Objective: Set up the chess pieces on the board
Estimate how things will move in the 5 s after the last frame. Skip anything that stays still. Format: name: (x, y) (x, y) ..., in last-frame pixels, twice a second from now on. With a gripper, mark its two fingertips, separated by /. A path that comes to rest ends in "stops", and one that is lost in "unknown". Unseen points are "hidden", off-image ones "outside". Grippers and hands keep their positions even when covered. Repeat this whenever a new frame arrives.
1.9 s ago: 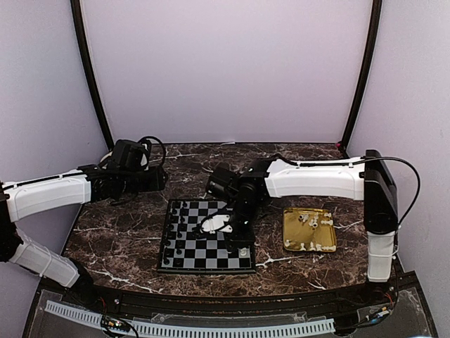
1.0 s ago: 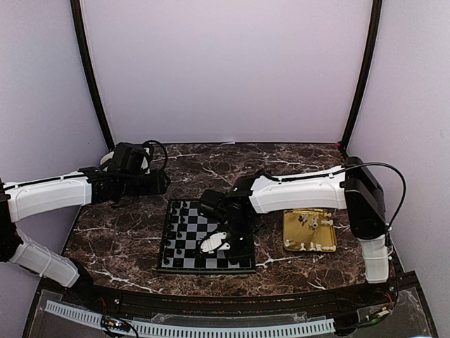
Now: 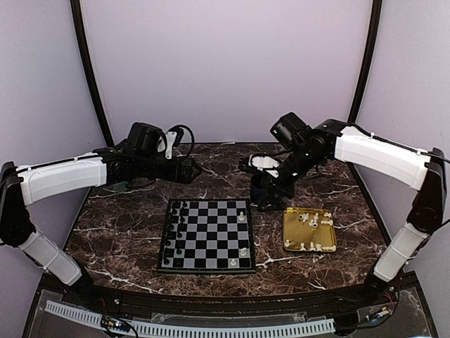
white pawn: (316, 218) (316, 218) (316, 218) (316, 218) (316, 218) (316, 218) (304, 208) (269, 204) (241, 233) (235, 244) (234, 250)
robot's left gripper: (179, 168)/(202, 172) (210, 161)/(233, 174) (222, 173)/(245, 187) (243, 187)/(261, 209) (240, 171)/(258, 187) (242, 176)/(258, 190) (232, 177)/(250, 189) (187, 180)/(206, 181) (175, 171)/(195, 171) (171, 174)/(191, 174) (171, 174)/(191, 174)
robot's right gripper: (258, 212)/(262, 187) (290, 203)/(303, 179) (310, 206)/(320, 194) (315, 211)/(321, 205) (316, 214)/(319, 210) (316, 215)/(317, 214) (313, 198)/(314, 197) (274, 198)/(274, 197) (241, 233)/(241, 232) (234, 245)/(234, 243) (234, 250)/(234, 248)

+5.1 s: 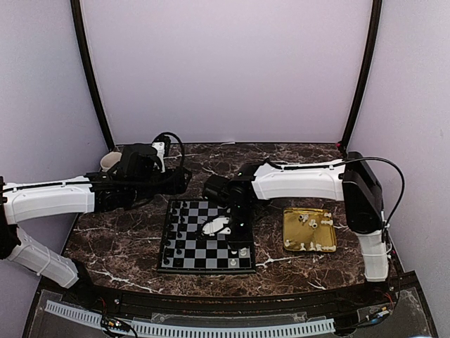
white pawn: (287, 243) (287, 243) (287, 243) (287, 243) (287, 243) (287, 243) (287, 243) (284, 232) (269, 217) (246, 223) (235, 237)
robot's left gripper: (171, 174)/(191, 174) (172, 174)/(191, 174) (172, 174)/(191, 175) (176, 169)/(196, 172) (184, 172)/(203, 176) (186, 174)/(205, 178) (187, 176)/(206, 180) (188, 176)/(207, 180) (185, 178)/(204, 181) (168, 171)/(188, 173) (165, 172)/(185, 174)
robot's right gripper: (234, 250)/(234, 248) (234, 252)/(233, 248) (234, 250)/(233, 242) (273, 212)/(275, 205) (285, 233)/(286, 226) (286, 241)/(287, 234) (288, 244)/(289, 241) (290, 240)/(291, 238) (273, 216)/(274, 213) (240, 231)/(240, 228) (236, 242)/(236, 238)

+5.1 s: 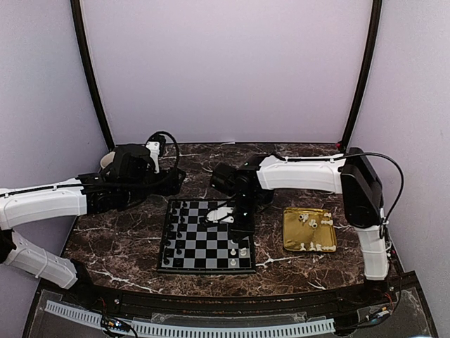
robot's left gripper: (165, 172)/(185, 174) (164, 174)/(184, 175) (161, 174)/(188, 176) (167, 159)/(195, 162) (180, 146)/(207, 154) (189, 145)/(215, 153) (189, 160)/(214, 167) (189, 158)/(214, 165) (185, 147)/(211, 155) (196, 162)/(213, 169) (198, 167)/(214, 174)
robot's right gripper: (235, 242)/(235, 239) (235, 244)/(234, 241) (235, 246)/(235, 238) (260, 194)/(267, 170) (288, 188)/(299, 165) (297, 185)/(314, 168) (293, 182)/(306, 165) (297, 191)/(309, 172) (314, 163)/(334, 145) (321, 207)/(324, 198) (322, 220)/(323, 212)

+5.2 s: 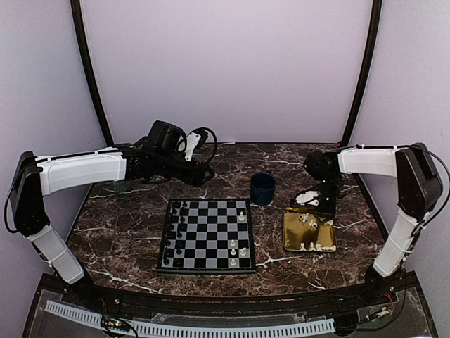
tall white chess piece: (327, 223) (327, 223) (327, 222) (310, 211) (271, 208) (246, 221) (242, 232) stops
robot's left gripper: (198, 167)/(214, 175) (198, 167)/(214, 174) (198, 168)/(214, 176) (199, 167)/(214, 175) (197, 166)/(213, 174) (196, 166)/(212, 174) (196, 166)/(212, 174) (196, 166)/(212, 174) (200, 167)/(212, 175) (240, 203)/(246, 213) (246, 218)/(252, 228)
robot's right gripper: (321, 223)/(322, 215) (322, 224)/(323, 217) (322, 224)/(323, 221) (310, 210)/(311, 208) (261, 199)/(261, 196) (237, 226)/(236, 223) (236, 232)/(236, 229) (236, 234)/(236, 229) (240, 215)/(239, 206) (294, 187)/(306, 171) (298, 183)/(311, 168)

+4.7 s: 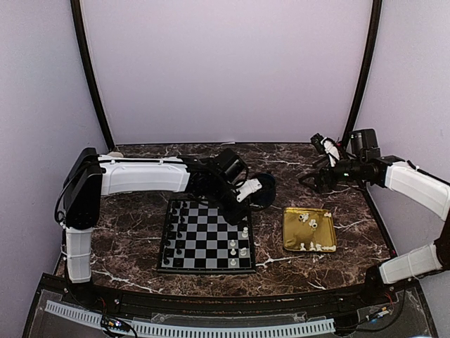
white pawn: (311, 223) (311, 223) (311, 223) (311, 223) (311, 223) (311, 223) (311, 223) (311, 223) (301, 215) (259, 202) (237, 222)
white chess piece: (314, 225) (314, 225) (314, 225) (314, 225) (314, 225) (314, 225) (314, 225) (314, 225) (309, 223) (303, 219) (302, 218)
robot's left gripper: (244, 212)/(250, 223) (247, 223)/(252, 233) (246, 229)/(248, 234) (244, 231)/(246, 235) (240, 227)/(244, 237) (230, 208)/(235, 220) (217, 195)/(227, 209) (216, 193)/(226, 207) (214, 191)/(224, 205) (182, 152)/(196, 156) (171, 155)/(184, 157)
robot's right gripper: (299, 181)/(312, 166) (299, 183)/(311, 167) (298, 184)/(310, 168) (298, 185)/(309, 170) (300, 182)/(311, 168) (312, 205)/(318, 196) (313, 221)/(317, 215) (310, 223)/(312, 219) (301, 213)/(302, 212) (261, 198)/(261, 196) (235, 224)/(235, 222)

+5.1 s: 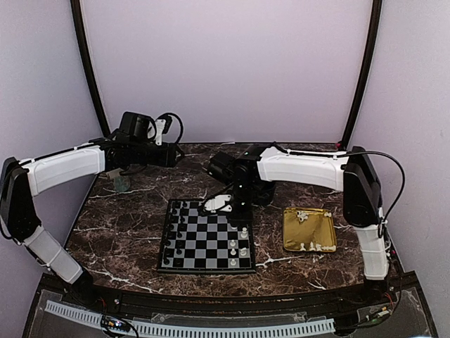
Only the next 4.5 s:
white pawn: (234, 225) (233, 233) stops
robot's left gripper: (171, 154)/(184, 155) (171, 151)/(183, 153) (171, 151)/(184, 153) (172, 152)/(184, 153) (185, 161)/(194, 163) (216, 189)/(224, 195) stops
robot's right gripper: (234, 226)/(234, 224) (233, 232)/(233, 230) (232, 234)/(232, 232) (233, 236)/(232, 228) (268, 205)/(270, 196) (311, 239)/(314, 232) (306, 220)/(309, 214) (304, 218)/(306, 211) (305, 225)/(307, 219) (305, 222)/(305, 220)

